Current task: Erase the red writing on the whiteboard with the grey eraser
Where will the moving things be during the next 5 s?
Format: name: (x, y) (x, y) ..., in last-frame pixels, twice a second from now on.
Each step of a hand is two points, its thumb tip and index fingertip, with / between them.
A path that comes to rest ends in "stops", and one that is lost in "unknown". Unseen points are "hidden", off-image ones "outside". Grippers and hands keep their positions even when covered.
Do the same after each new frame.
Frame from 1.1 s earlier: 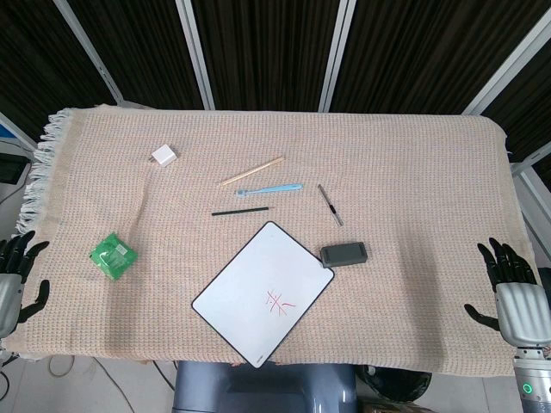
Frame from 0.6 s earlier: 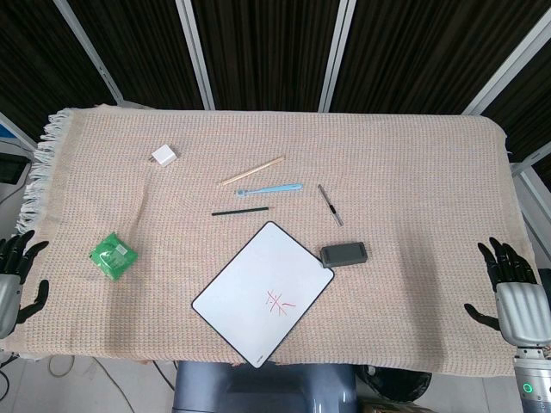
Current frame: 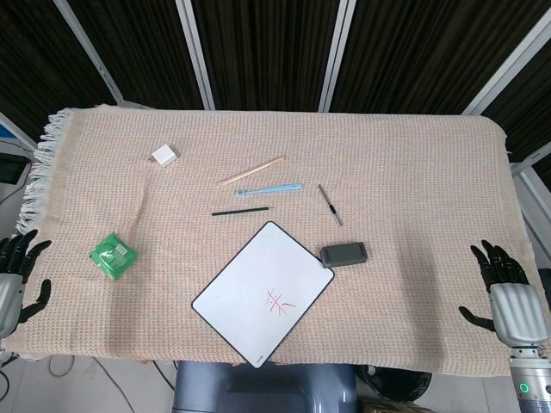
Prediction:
grey eraser: (343, 255) (343, 255) (343, 255) (343, 255) (343, 255) (336, 254) (315, 256) (285, 277) (277, 295) (281, 308) (282, 295)
right robot hand: (460, 308)/(472, 246) (414, 309)/(407, 248) (369, 289)/(351, 236) (347, 274)/(329, 232) (342, 269)/(329, 238) (334, 266)/(323, 241) (313, 268)/(301, 244) (284, 289)/(269, 266) (277, 307)/(261, 284) (282, 320)/(264, 298) (282, 308)/(266, 284)

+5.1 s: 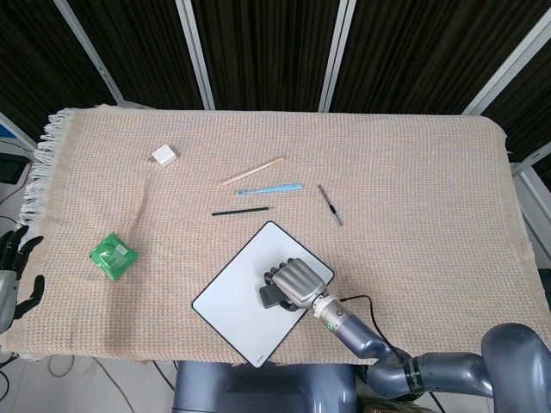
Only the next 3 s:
grey eraser: (282, 292) (284, 282) (304, 298) (333, 299) (363, 269) (381, 262) (381, 262)
right robot hand: (282, 304)/(267, 281) (282, 294)/(269, 271) (304, 310)/(289, 286) (333, 311)/(319, 287) (360, 281)/(352, 255) (378, 275)/(369, 237) (380, 278)/(368, 223)

